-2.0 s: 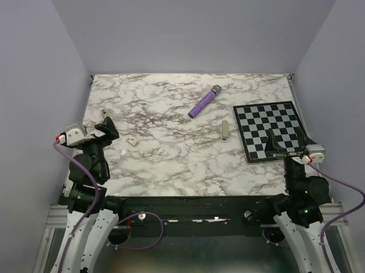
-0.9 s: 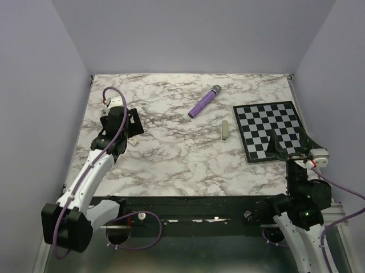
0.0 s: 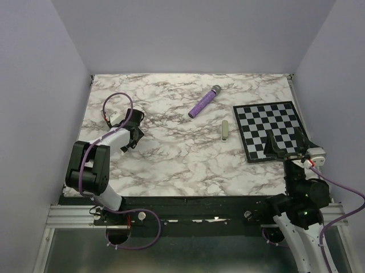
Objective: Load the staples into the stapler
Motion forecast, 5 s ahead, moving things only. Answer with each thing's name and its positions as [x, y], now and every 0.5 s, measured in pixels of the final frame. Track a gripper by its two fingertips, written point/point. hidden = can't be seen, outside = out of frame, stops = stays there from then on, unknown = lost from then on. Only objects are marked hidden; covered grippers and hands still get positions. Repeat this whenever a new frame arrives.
robot's left gripper: [126, 147]/[136, 137] [130, 142]/[135, 138] [153, 143]/[158, 140] [172, 146]/[184, 141] [182, 148]/[196, 144] [181, 139]/[195, 135] [174, 140]/[185, 136] [170, 142]/[181, 138] [171, 142]/[182, 139] [171, 143]/[182, 140] [159, 138]/[170, 134]
robot's right gripper: [270, 129]/[294, 126] [269, 129]/[294, 126] [268, 130]/[293, 126] [248, 130]/[267, 124] [232, 136]/[248, 132] [217, 139]/[230, 139] [202, 143]/[212, 145] [192, 141]/[200, 144] [185, 140]/[192, 142] [184, 143]/[189, 143] [178, 148]/[183, 146]

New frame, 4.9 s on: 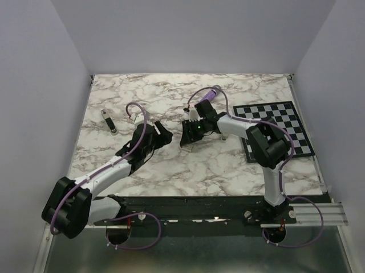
white staple box sleeve: [186, 148] [186, 155] stops
robot's left gripper: [160, 138]/[172, 133] [158, 143]/[170, 139] [166, 154]/[177, 150] [168, 155]/[179, 152] [170, 155]/[180, 152] [174, 154]/[180, 153] [175, 156]/[178, 155] stops
robot's right gripper: [180, 145]/[185, 144] [181, 152]/[186, 150] [193, 154]/[197, 154] [189, 152]/[193, 153] [189, 155]/[190, 155] stops

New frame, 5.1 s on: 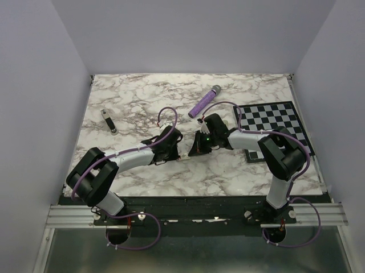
white staple box sleeve: [184, 157] [184, 157] [183, 157] [182, 157] [182, 157] [182, 157] [184, 157] [187, 156] [191, 156] [196, 155] [198, 155]
robot's right gripper: [190, 154]/[190, 154] [191, 154]/[191, 154] [194, 154]/[195, 154] [190, 152]/[194, 152] [186, 153]/[190, 154] [185, 155]/[187, 156] [189, 156]/[189, 156] [192, 154]/[192, 154] [196, 154]/[196, 154] [200, 153]/[200, 153] [203, 152]/[206, 153]

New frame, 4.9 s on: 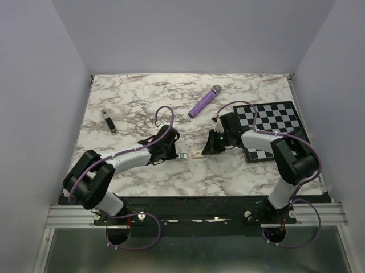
black and grey stapler: [109, 122] [109, 122] [109, 122] [109, 122] [109, 122] [123, 134] [140, 138] [148, 133] [152, 131] stops
robot's left gripper: [176, 155]/[176, 155] [166, 152]/[179, 150] [124, 135]/[141, 127] [100, 124]/[116, 115] [108, 127]/[113, 124] [124, 138]/[129, 136] [142, 143]/[151, 138] [155, 134]/[166, 127] [152, 118]/[169, 120] [151, 116]/[161, 130] [156, 121]/[162, 134]
robot's right gripper: [203, 153]/[204, 153] [201, 147]/[212, 147] [213, 130]/[228, 126] [221, 130]/[239, 127] [222, 131]/[240, 128] [222, 131]/[240, 128] [222, 131]/[239, 128] [221, 132]/[239, 129] [216, 135]/[232, 129] [212, 138]/[225, 129] [211, 139]/[224, 129]

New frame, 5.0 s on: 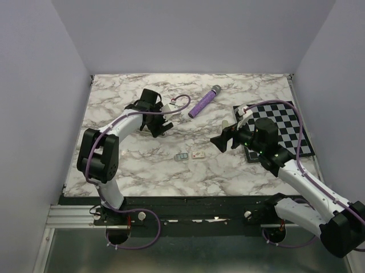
black and grey stapler: [152, 131] [153, 127] [155, 126] [171, 121] [183, 120] [191, 121] [194, 119] [196, 121] [199, 120] [198, 115] [199, 115]
robot's left gripper: [156, 120]/[162, 134] [161, 118]/[164, 125] [162, 119]/[164, 123] [172, 111]/[175, 115] [184, 111]/[186, 115] [188, 113]/[189, 118] [188, 112]/[191, 117] [186, 114]/[189, 119] [173, 119]/[177, 123] [158, 122]/[161, 123] [151, 124]/[162, 129]
robot's right gripper: [211, 139]/[224, 129] [211, 140]/[224, 130] [208, 140]/[220, 129] [201, 137]/[210, 125] [193, 127]/[200, 113] [191, 127]/[196, 116] [197, 117]/[198, 115] [200, 117]/[201, 117] [216, 115]/[216, 115] [228, 104]/[228, 104] [228, 104]/[228, 104]

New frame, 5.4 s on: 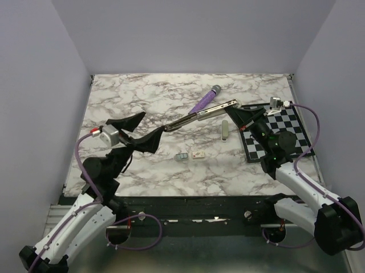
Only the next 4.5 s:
black and grey stapler: [200, 115] [200, 117] [200, 118] [201, 118] [200, 120] [197, 123] [168, 127] [156, 138] stops
robot's left gripper: [146, 112]/[163, 124] [182, 106]/[193, 123] [200, 109]/[204, 122] [202, 114]/[204, 120] [204, 113]/[207, 122] [201, 117]/[203, 122] [172, 118]/[174, 121] [161, 136]/[162, 139] [164, 135]/[165, 139] [157, 105]/[166, 121]
robot's right gripper: [226, 106]/[226, 106] [225, 108]/[225, 108] [224, 109]/[224, 109] [224, 109]/[224, 109] [223, 110]/[223, 110] [220, 112]/[220, 112] [212, 128]/[214, 129] [215, 132]/[220, 130] [220, 132]/[231, 132] [219, 128]/[234, 129]

